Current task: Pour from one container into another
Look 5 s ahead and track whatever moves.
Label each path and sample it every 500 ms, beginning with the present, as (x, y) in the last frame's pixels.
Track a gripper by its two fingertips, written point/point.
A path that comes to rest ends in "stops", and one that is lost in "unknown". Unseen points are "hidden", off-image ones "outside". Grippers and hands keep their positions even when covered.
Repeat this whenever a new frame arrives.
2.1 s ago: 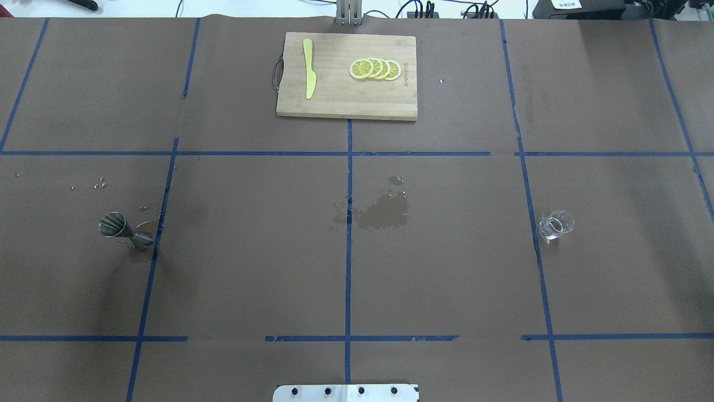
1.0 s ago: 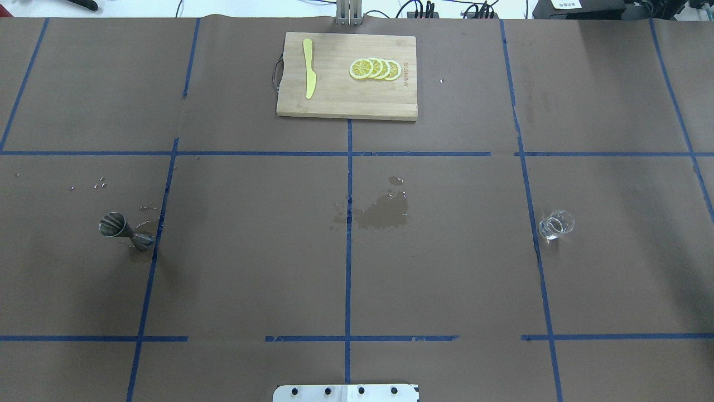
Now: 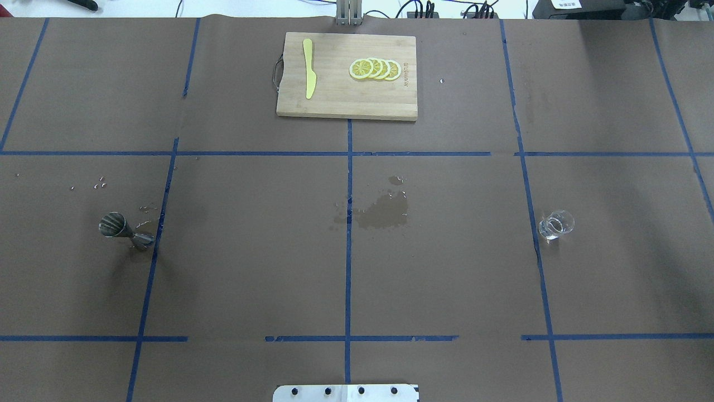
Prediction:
robot's left gripper: outside outside/(7, 122) (44, 137)/(81, 150) (76, 170)/(117, 179) (88, 193)/(131, 200) (92, 212)/(134, 219) (104, 224)/(145, 231) (117, 226)/(155, 232) (122, 221)/(147, 225) stops
robot's right gripper: outside (713, 154)/outside stops

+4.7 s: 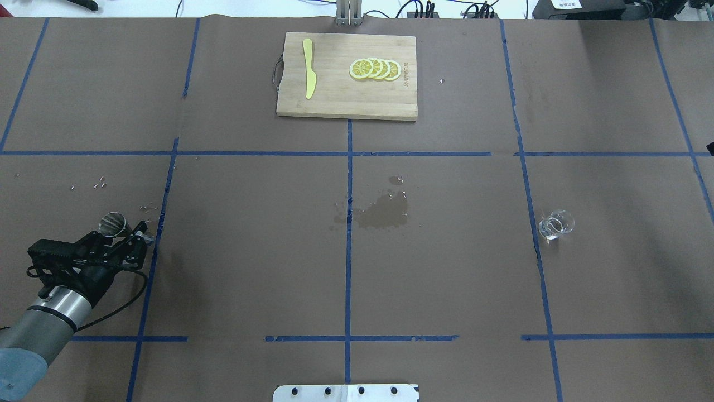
steel double-cone jigger: (126, 231) (123, 228) (118, 225) (114, 225) (127, 227) (171, 216) (248, 193) (322, 170) (349, 168) (354, 175) (354, 175)
robot's left gripper: (124, 221)/(145, 224) (125, 222)/(142, 225) (125, 219)/(134, 220) (123, 215)/(132, 218) (140, 221)/(147, 227) (185, 211)/(189, 221) (259, 194)/(262, 204) (336, 168)/(340, 177) (356, 167)/(359, 177) (361, 175)/(363, 185) (360, 175)/(362, 185)
robot's right gripper: (712, 153)/outside (712, 153)/outside (712, 152)/outside (712, 152)/outside (712, 152)/outside (710, 149)/outside (705, 140)/outside (680, 136)/outside (616, 154)/(659, 146) (591, 178)/(634, 169) (561, 203)/(605, 196)

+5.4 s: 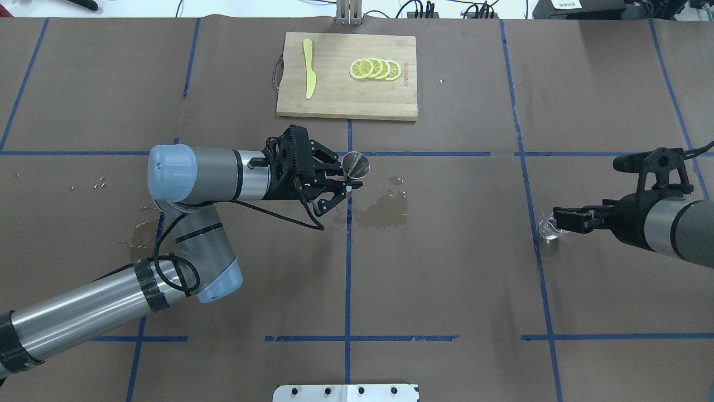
robot's right gripper: (556, 213)/(601, 205) (549, 215)/(595, 207) (546, 219)/(591, 211) (550, 221)/(595, 215) (549, 227)/(592, 221) (539, 228)/(582, 223) (528, 227)/(569, 223) (531, 224)/(566, 221) (537, 222)/(564, 220) stops

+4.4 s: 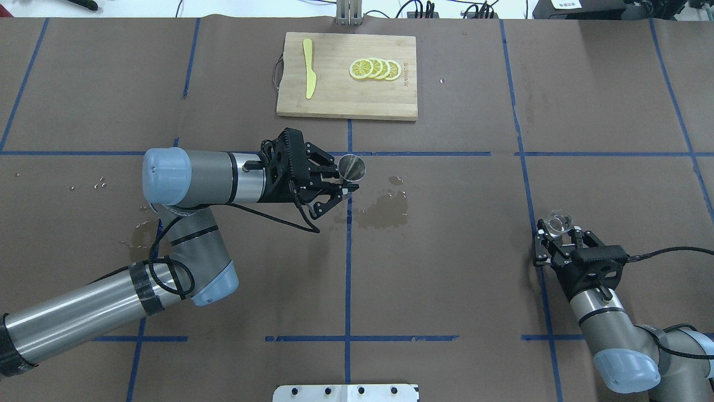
small clear glass beaker: (556, 226) (554, 224) (552, 223) (546, 209) (540, 193) (520, 179) (474, 171) (432, 170) (401, 170) (380, 172) (379, 169)
robot's right gripper: (540, 222)/(564, 219) (541, 222)/(563, 220) (538, 220)/(560, 217) (530, 215)/(553, 208) (522, 193)/(545, 183) (501, 180)/(525, 169) (447, 166)/(472, 155) (408, 171)/(433, 158) (379, 178)/(404, 163) (369, 178)/(393, 164) (375, 175)/(397, 159)

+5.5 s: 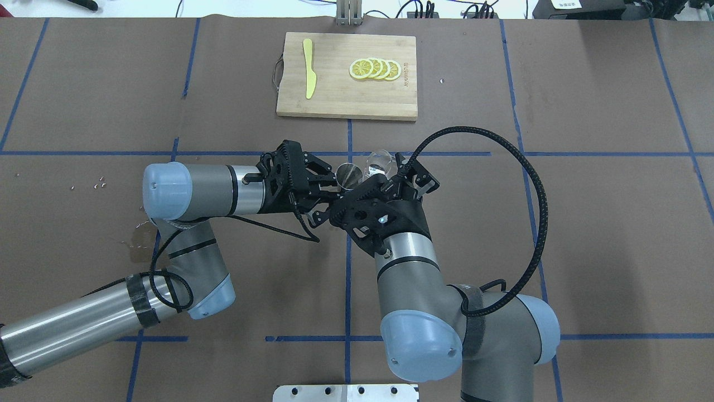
small clear glass beaker: (379, 166) (373, 162) (370, 159) (370, 155) (367, 153) (366, 152) (365, 150) (366, 148) (365, 146) (363, 145) (359, 143)
robot's right gripper: (375, 171)/(396, 155) (369, 169)/(390, 152) (369, 166)/(388, 148) (370, 161)/(387, 142) (372, 158)/(386, 137) (372, 155)/(384, 133) (372, 152)/(383, 130) (374, 150)/(384, 127) (373, 150)/(383, 127) (371, 150)/(381, 127) (365, 147)/(377, 124)

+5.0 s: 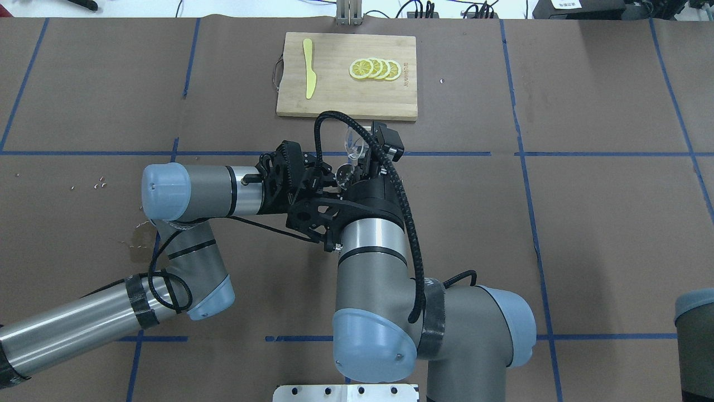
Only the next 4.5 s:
steel double-cone jigger: (348, 185) (348, 185) (347, 184) (331, 182) (307, 180) (236, 180) (176, 182) (117, 176) (82, 180) (86, 198)
small clear glass beaker: (359, 143) (368, 135) (385, 129) (405, 122) (424, 115) stops
robot's left gripper: (354, 186)/(357, 196) (355, 186)/(357, 196) (354, 185)/(356, 195) (350, 183)/(352, 193) (319, 180)/(322, 190) (254, 178)/(257, 188) (168, 180)/(172, 189) (116, 168)/(123, 176) (96, 172)/(104, 178) (102, 196)/(110, 200)
robot's right gripper: (365, 147)/(377, 124) (348, 146)/(368, 124) (371, 140)/(396, 124) (406, 122)/(431, 106) (415, 120)/(440, 104) stops

